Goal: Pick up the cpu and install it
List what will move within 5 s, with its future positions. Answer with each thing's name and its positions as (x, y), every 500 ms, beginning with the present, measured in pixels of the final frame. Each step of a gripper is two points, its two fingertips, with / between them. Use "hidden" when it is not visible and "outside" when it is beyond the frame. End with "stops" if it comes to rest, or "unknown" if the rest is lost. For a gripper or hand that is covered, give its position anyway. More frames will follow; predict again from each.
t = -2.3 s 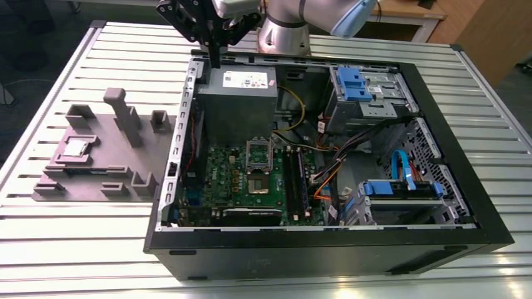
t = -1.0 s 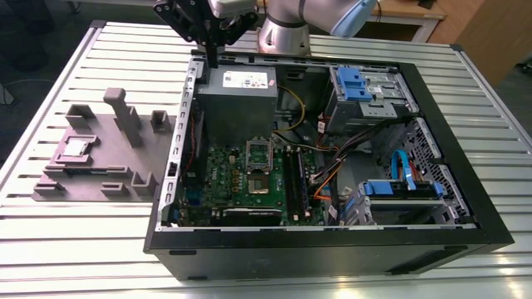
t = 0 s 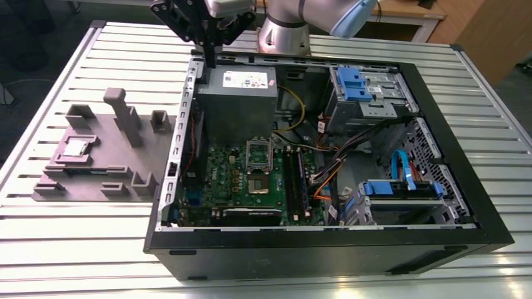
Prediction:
gripper: (212, 66)/(212, 66) (211, 66)/(211, 66) (210, 66)/(209, 66) (209, 66)/(209, 66) (208, 66)/(208, 66) (207, 66)/(207, 66) (206, 66)/(206, 66) (205, 66)/(205, 66) stops

